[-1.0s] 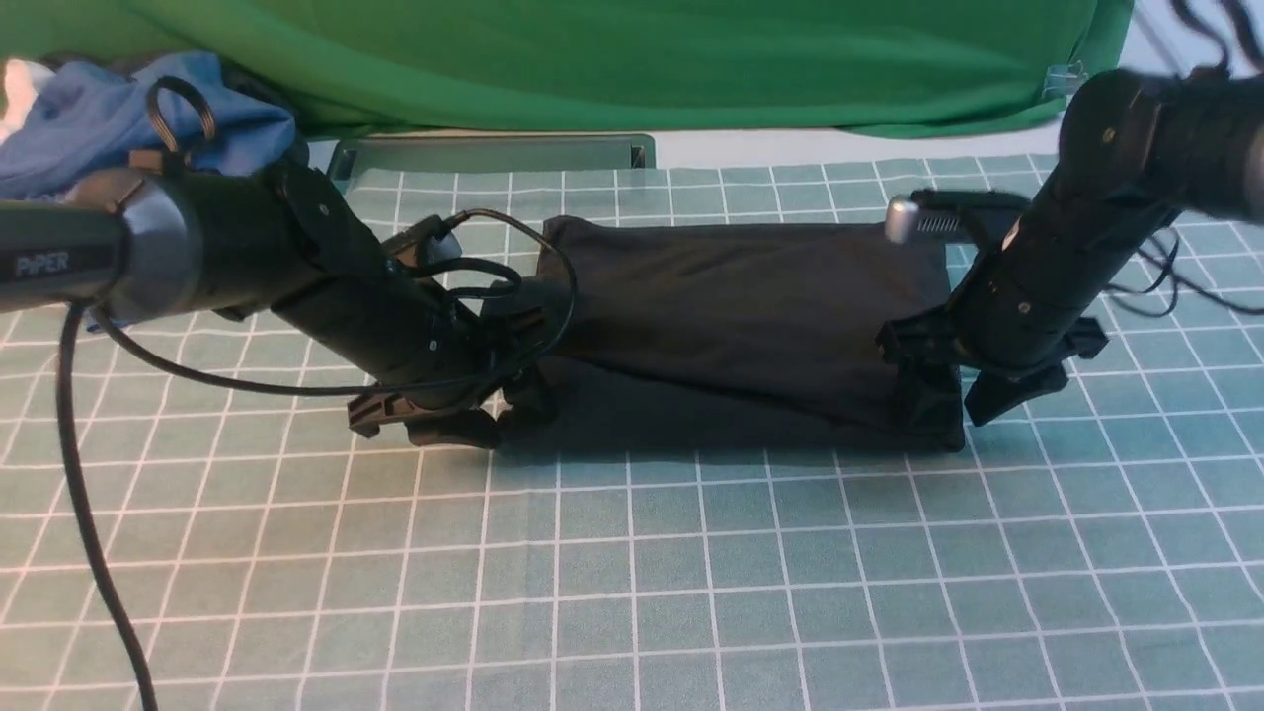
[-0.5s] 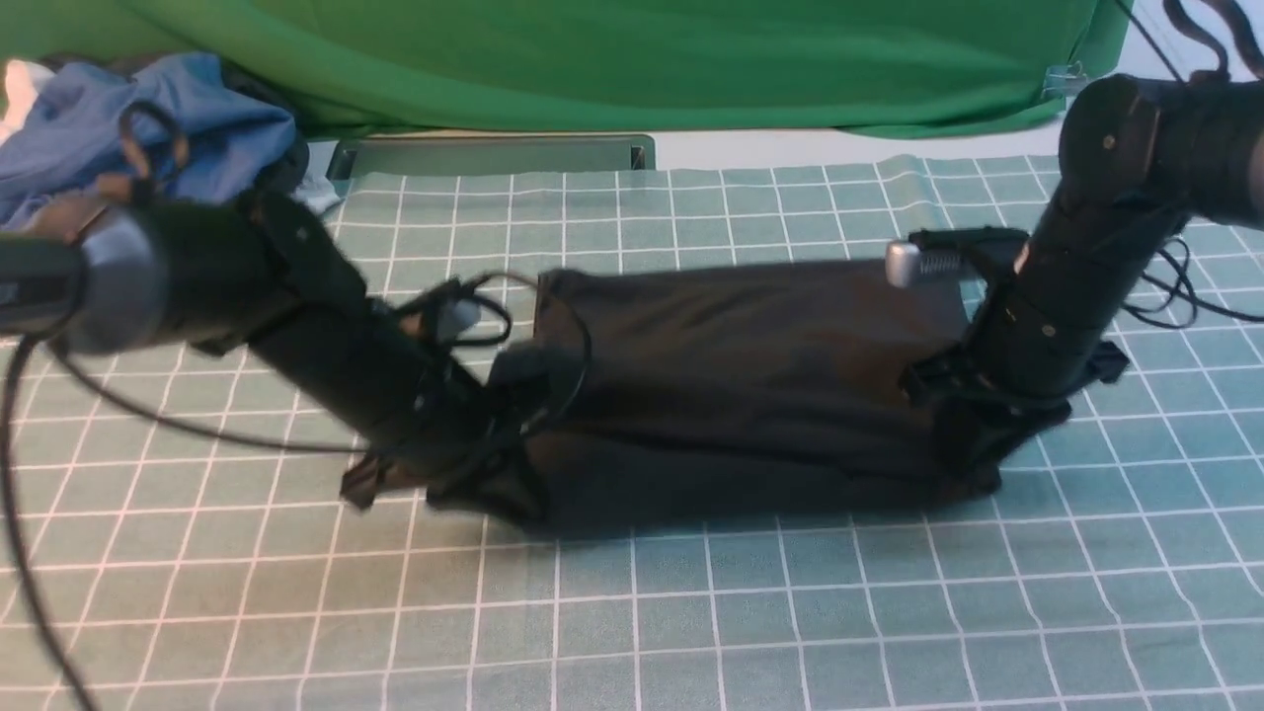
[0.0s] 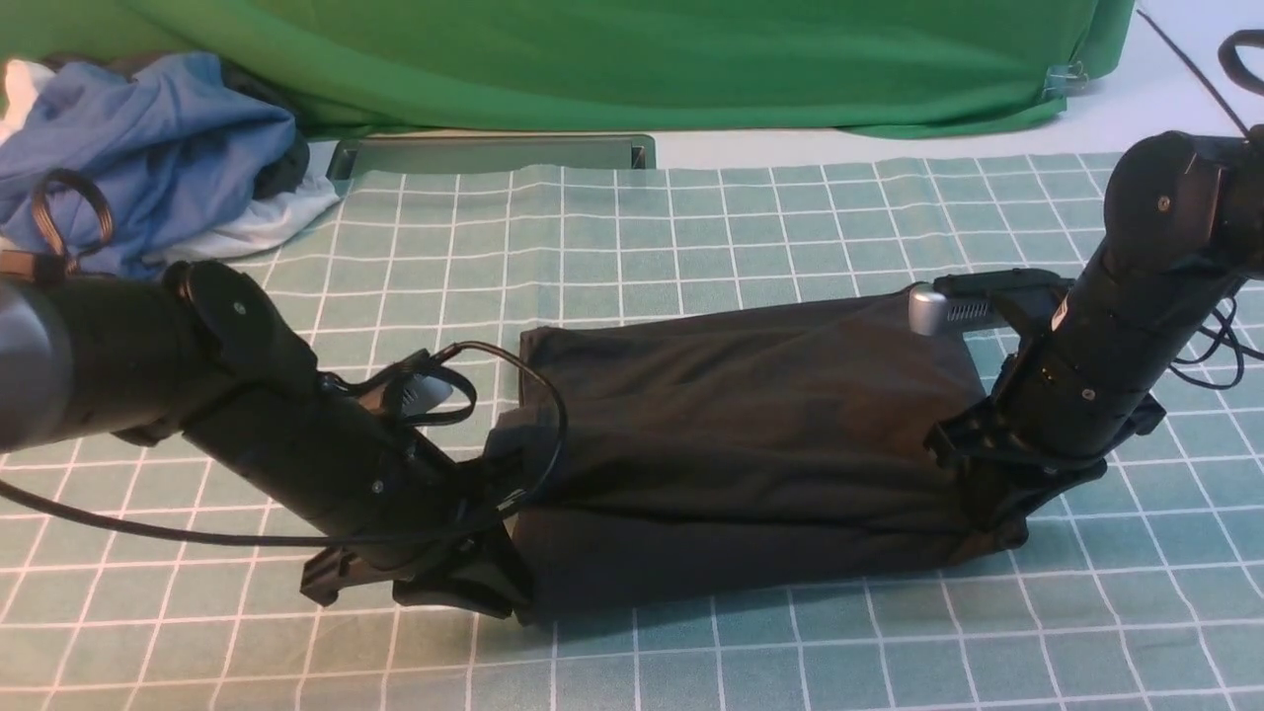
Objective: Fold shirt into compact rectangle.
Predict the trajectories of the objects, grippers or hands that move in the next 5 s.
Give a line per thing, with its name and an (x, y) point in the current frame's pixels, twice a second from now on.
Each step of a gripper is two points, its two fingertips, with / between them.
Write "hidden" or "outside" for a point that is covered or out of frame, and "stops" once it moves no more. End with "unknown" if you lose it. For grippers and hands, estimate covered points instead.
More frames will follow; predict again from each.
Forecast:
robot's left gripper: (513, 600)/(519, 597) (451, 487)/(511, 474) (450, 452)/(511, 439) (512, 521)/(523, 518) (503, 615)/(556, 605) (554, 623)/(571, 619) (501, 570)/(509, 567) (472, 485)/(543, 470) (461, 447)/(533, 440) (482, 445)/(484, 445) (473, 426)/(475, 426)
robot's right gripper: (982, 515)/(1005, 511) (1004, 456)/(1049, 446) outside outside outside outside outside outside outside outside outside

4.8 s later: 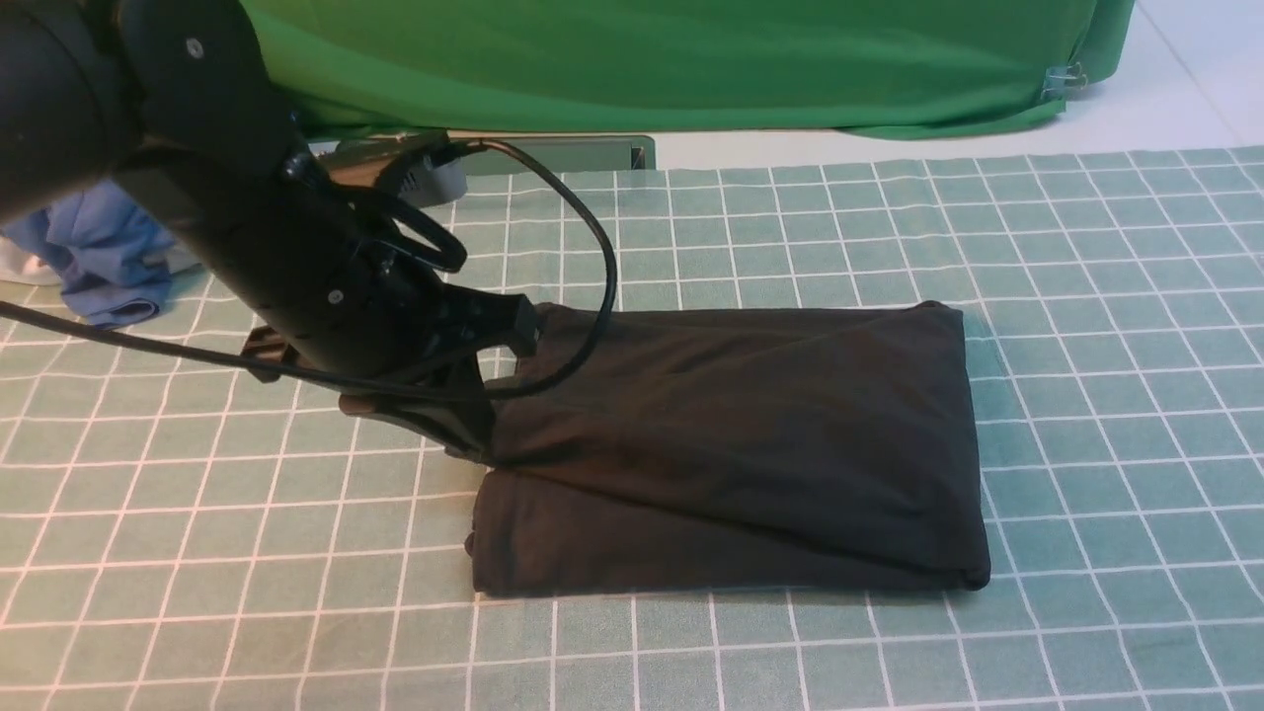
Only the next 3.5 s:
robot's left gripper: (473, 432)/(475, 432) (451, 360)/(453, 360) (226, 450)/(229, 451) (109, 422)/(112, 423) (154, 506)/(157, 508) (92, 571)/(95, 571) (58, 622)/(61, 621) (58, 623)/(61, 622)

